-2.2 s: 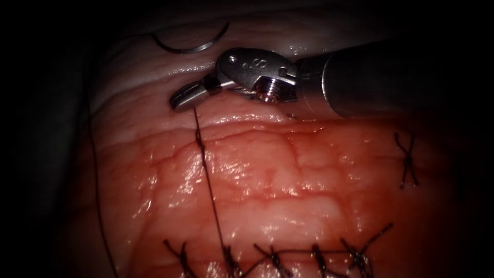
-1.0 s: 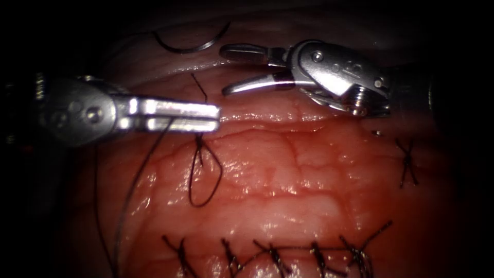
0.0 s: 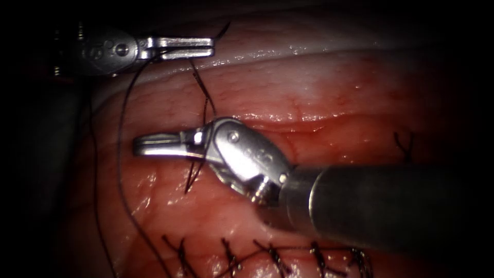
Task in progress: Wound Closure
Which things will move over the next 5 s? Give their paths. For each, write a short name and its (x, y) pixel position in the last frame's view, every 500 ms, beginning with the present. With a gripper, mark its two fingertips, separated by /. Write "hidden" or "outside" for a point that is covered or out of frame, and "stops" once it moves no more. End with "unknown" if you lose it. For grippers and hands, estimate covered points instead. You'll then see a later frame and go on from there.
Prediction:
long black suture thread: (143, 120) (127, 135) (120, 147) (135, 162) (137, 161) (137, 161) (137, 157) (137, 151) (137, 145) (154, 137) (183, 127)
short black thread piece: (200, 84) (201, 86) (201, 89) (205, 86) (205, 86) (205, 86) (203, 98) (200, 117) (196, 137) (195, 152) (196, 163)
left gripper: (214, 42)/(214, 53) (187, 70)/(187, 80) (188, 110)/(188, 120) (209, 131)/(209, 139) (211, 127)/(211, 136) (213, 127)/(213, 136) (206, 107)/(206, 116) (193, 72)/(194, 81) (181, 38)/(182, 46) outside outside
right gripper: (134, 142)/(134, 152) (146, 103)/(144, 113) (170, 68)/(168, 76) (190, 70)/(172, 90) (209, 70)/(180, 91) (213, 74)/(180, 95) (206, 89)/(180, 106) (200, 109)/(183, 123) (195, 130)/(186, 139) (192, 144)/(188, 152) (193, 154)/(188, 162)

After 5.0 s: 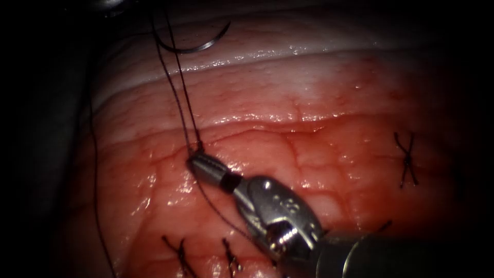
long black suture thread: (183, 127) (175, 127) (168, 127) (154, 133) (131, 147) (123, 149) (117, 151) (139, 143) (178, 131) (218, 118) (312, 136)
short black thread piece: (196, 163) (202, 168) (208, 174) (211, 177) stops
left gripper: outside outside outside (151, 0)/(152, 0) outside outside outside outside outside (295, 0)/(297, 0) (347, 46)/(348, 50)
right gripper: (193, 154)/(188, 162) (199, 155)/(186, 176) (206, 157)/(183, 191) (223, 146)/(195, 188) (255, 115)/(229, 161) (214, 107)/(192, 152) (177, 103)/(157, 147) (204, 89)/(184, 134) (269, 68)/(249, 113) (335, 47)/(314, 93) outside

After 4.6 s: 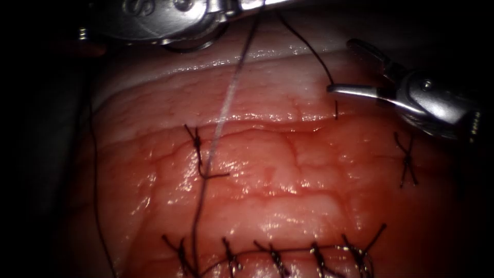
long black suture thread: (225, 116) (334, 142) (420, 163) (415, 166) (410, 169) stops
short black thread piece: (211, 176) (211, 176) (211, 176) (211, 175) (211, 174) (211, 174) (211, 174) (211, 174) (211, 171) (201, 159) (191, 148)
left gripper: (295, 0)/(297, 0) (360, 57)/(361, 63) (407, 108)/(407, 127) (388, 135)/(387, 195) (368, 161)/(367, 264) (282, 159)/(287, 230) (223, 154)/(231, 191) (229, 158)/(235, 182) (222, 162)/(222, 171) (212, 150)/(212, 159) (203, 138)/(203, 148)
right gripper: (348, 42)/(327, 89) outside outside outside (367, 6)/(348, 32) (335, 36)/(314, 76) (309, 59)/(288, 109) (307, 62)/(286, 112) (294, 77)/(278, 128) (237, 94)/(227, 144) (181, 110)/(176, 160)

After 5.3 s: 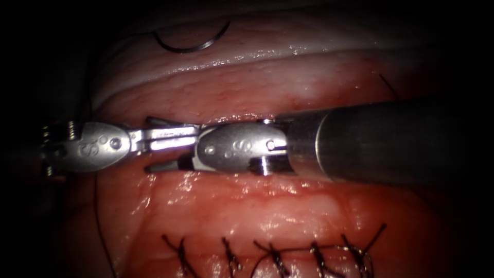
curved suture needle: (192, 45) (192, 45) (192, 45) (192, 45) (192, 45) (192, 45) (192, 45) (195, 43) (201, 39) (214, 51) (231, 75)
black thread attached to needle: (94, 135) (94, 135) (94, 135) (94, 135) (94, 135) (94, 135) (94, 135) (96, 134) (100, 132) (111, 125) (125, 115)
short black thread piece: (184, 141) (184, 140) (187, 169) (241, 214) (232, 215) stops
left gripper: (197, 130)/(197, 141) (196, 131)/(196, 141) (200, 161)/(200, 172) (259, 203)/(260, 217) (241, 173)/(243, 207) (224, 99)/(232, 134) (215, 42)/(229, 75) (220, 26)/(233, 50) (227, 32)/(230, 47) (245, 59)/(245, 72) (271, 100)/(270, 115)
right gripper: (147, 120)/(145, 169) (147, 136)/(144, 156) (256, 101)/(253, 153) (316, 70)/(310, 124) (308, 70)/(301, 123) (314, 63)/(306, 117) (317, 56)/(308, 110) (317, 52)/(308, 106) (319, 53)/(310, 108) (322, 58)/(315, 107) (325, 64)/(320, 103)

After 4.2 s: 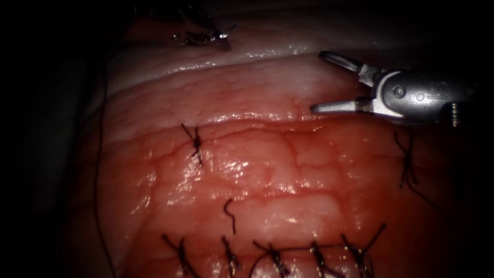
curved suture needle: (204, 37) (221, 61) (237, 85) (251, 106) (254, 117) (258, 125) (261, 130) (262, 137) (264, 145) (267, 119) (266, 88)
black thread attached to needle: (102, 131) (116, 121) (131, 110) (144, 102) (149, 104) (151, 106) (150, 109) (149, 111) (148, 112) (154, 119) (162, 126)
left gripper: (229, 35)/(229, 46) (255, 76)/(255, 89) (282, 117)/(281, 133) (302, 153)/(300, 170) (298, 167)/(296, 184) (299, 177)/(298, 194) (302, 182)/(301, 200) (294, 168)/(294, 213) (278, 141)/(281, 233) (255, 147)/(258, 203) (238, 158)/(241, 167)
right gripper: (320, 54)/(311, 109) (323, 60)/(317, 105) (326, 66)/(323, 101) (319, 74)/(320, 101) (274, 90)/(283, 115) (242, 101)/(256, 124) (233, 108)/(248, 129) (235, 114)/(245, 130) (237, 119)/(242, 127) (244, 84)/(246, 93) (248, 45)/(248, 57)

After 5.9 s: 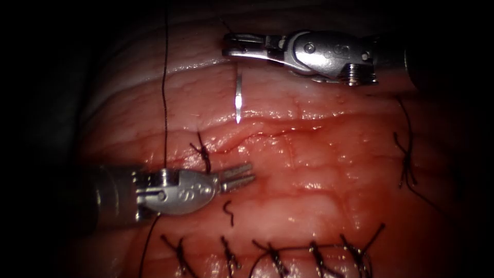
curved suture needle: (238, 79) (231, 80) (229, 91) (229, 100) (229, 112) (231, 145) (233, 140) (228, 136) (225, 142) (224, 146) (222, 166)
long black suture thread: (409, 170) (409, 170) (409, 170) (409, 170) (409, 170) (409, 170) (408, 172) (404, 178) (402, 184) (403, 185) (404, 188)
black thread attached to needle: (166, 127) (161, 124) (158, 124) (161, 125) (162, 136) (162, 146) (165, 133) (164, 123) (161, 124) (160, 127) (159, 143)
short black thread piece: (229, 212) (228, 217) (228, 216) (229, 215) (229, 215) (228, 216) (227, 218) (226, 221) (225, 226) (225, 228) (226, 230)
left gripper: (251, 166)/(254, 178) (252, 178)/(255, 190) (246, 178)/(250, 192) (245, 178)/(249, 193) (245, 177)/(248, 193) (240, 172)/(244, 190) (239, 171)/(243, 189) (238, 171)/(243, 190) (237, 172)/(241, 190) (236, 173)/(240, 191) (235, 178)/(240, 195)
right gripper: (224, 39)/(223, 53) (218, 42)/(215, 57) (213, 58)/(212, 73) (212, 69)/(212, 84) (211, 84)/(211, 98) (214, 121)/(213, 135) (220, 117)/(218, 131) (216, 109)/(214, 123) (211, 117)/(210, 131) (209, 123)/(208, 137) (206, 150)/(207, 161)

